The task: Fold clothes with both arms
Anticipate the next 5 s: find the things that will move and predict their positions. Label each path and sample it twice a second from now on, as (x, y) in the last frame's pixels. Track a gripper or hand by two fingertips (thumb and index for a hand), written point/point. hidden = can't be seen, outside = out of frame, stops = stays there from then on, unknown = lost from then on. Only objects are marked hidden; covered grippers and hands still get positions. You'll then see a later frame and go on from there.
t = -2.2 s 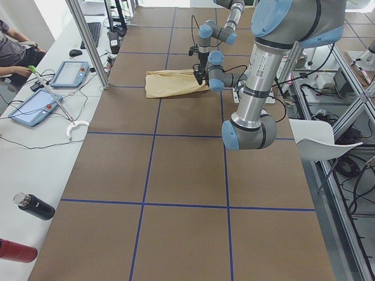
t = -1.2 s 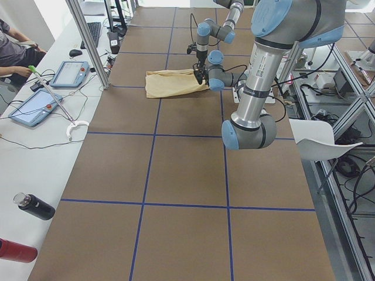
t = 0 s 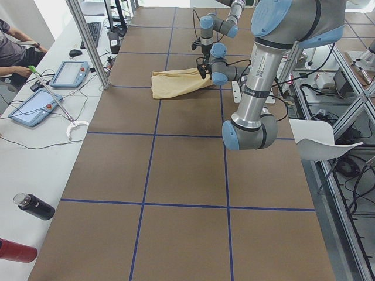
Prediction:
pale yellow garment: (180, 83) (182, 82) (184, 82) (183, 81) (178, 80) (175, 81) stops
human hand on the left: (31, 70)/(29, 76) (33, 67)/(32, 71) (36, 63)/(36, 67) (37, 61)/(37, 65) stops
human hand on the right: (43, 50)/(48, 52) (40, 54)/(44, 56) (37, 58)/(41, 60) stops
robot's left gripper: (211, 78)/(211, 78) (219, 80)/(219, 80) (216, 77)/(216, 77) (196, 71)/(196, 71) (176, 75)/(176, 75) (165, 85)/(165, 85) (161, 89)/(161, 89) (159, 90)/(158, 84) (154, 95)/(150, 82) (153, 100)/(150, 86) (151, 101)/(149, 88)
robot's right gripper: (208, 70)/(208, 69) (216, 68)/(216, 67) (212, 66)/(212, 66) (195, 62)/(196, 62) (176, 62)/(177, 61) (167, 68)/(167, 68) (166, 69)/(166, 69) (163, 69)/(165, 67) (158, 66)/(163, 62) (171, 73)/(175, 68) (180, 83)/(183, 75)

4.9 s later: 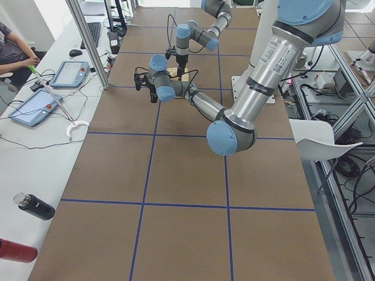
robot's left gripper: (152, 101)/(150, 88) (151, 101)/(148, 88) (151, 100)/(149, 86) (153, 99)/(151, 85) (155, 106)/(153, 92) (147, 133)/(149, 118) (132, 166)/(140, 149) (121, 182)/(132, 162) (125, 188)/(136, 168) (133, 205)/(142, 184) (138, 207)/(145, 186)
robot's right gripper: (180, 81)/(183, 74) (176, 86)/(178, 78) (164, 85)/(166, 77) (152, 81)/(154, 74) (148, 66)/(150, 58) (155, 45)/(157, 37) (163, 28)/(164, 21) (168, 16)/(167, 10) (173, 16)/(172, 10) (176, 16)/(176, 10) (179, 12)/(180, 6)

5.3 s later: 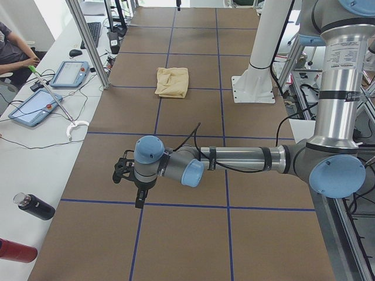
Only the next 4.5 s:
robot's left gripper: (141, 204)/(147, 183) (146, 205)/(150, 184) (154, 211)/(156, 190) (154, 211)/(157, 190) (154, 212)/(158, 191) (155, 202)/(159, 181) (158, 199)/(162, 178) stops
robot's right gripper: (180, 11)/(181, 6) (180, 9)/(182, 4) (183, 7)/(184, 2) (185, 7)/(186, 2) stops

